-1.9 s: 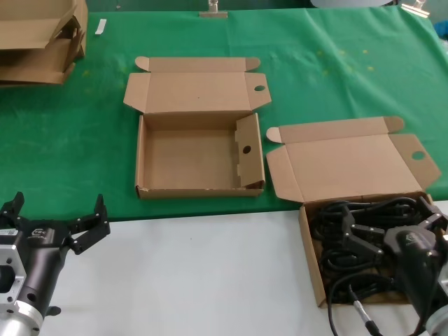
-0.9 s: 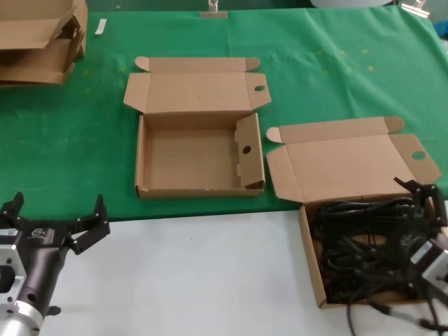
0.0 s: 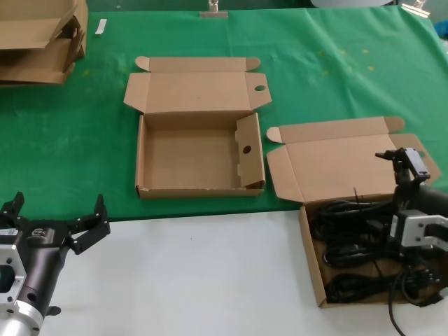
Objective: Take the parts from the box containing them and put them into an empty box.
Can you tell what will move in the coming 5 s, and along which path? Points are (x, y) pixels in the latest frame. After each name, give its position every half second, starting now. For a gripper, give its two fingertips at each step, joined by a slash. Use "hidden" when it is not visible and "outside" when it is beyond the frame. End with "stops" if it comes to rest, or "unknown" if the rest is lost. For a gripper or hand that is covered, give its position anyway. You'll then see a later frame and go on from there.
coiled black power cable: (367, 214) (367, 214) (367, 212) (351, 196) (311, 164) (271, 132) (236, 119) (212, 122) (197, 136) (194, 139) (194, 139)
robot's right gripper: (370, 223)/(380, 159) (369, 231)/(376, 171) (365, 222)/(372, 173) (360, 213)/(363, 186) (355, 197)/(357, 187) (294, 146)/(297, 136) (223, 116)/(225, 106) (208, 128)/(210, 119) (219, 131)/(224, 111) (250, 135)/(270, 94) (261, 157)/(300, 108)

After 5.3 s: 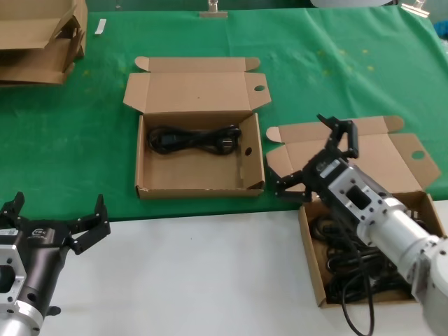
robot's right gripper: (270, 166)/(318, 119) (290, 181)/(350, 143) (315, 195)/(382, 170) (344, 209)/(415, 197) (348, 210)/(419, 200) stops

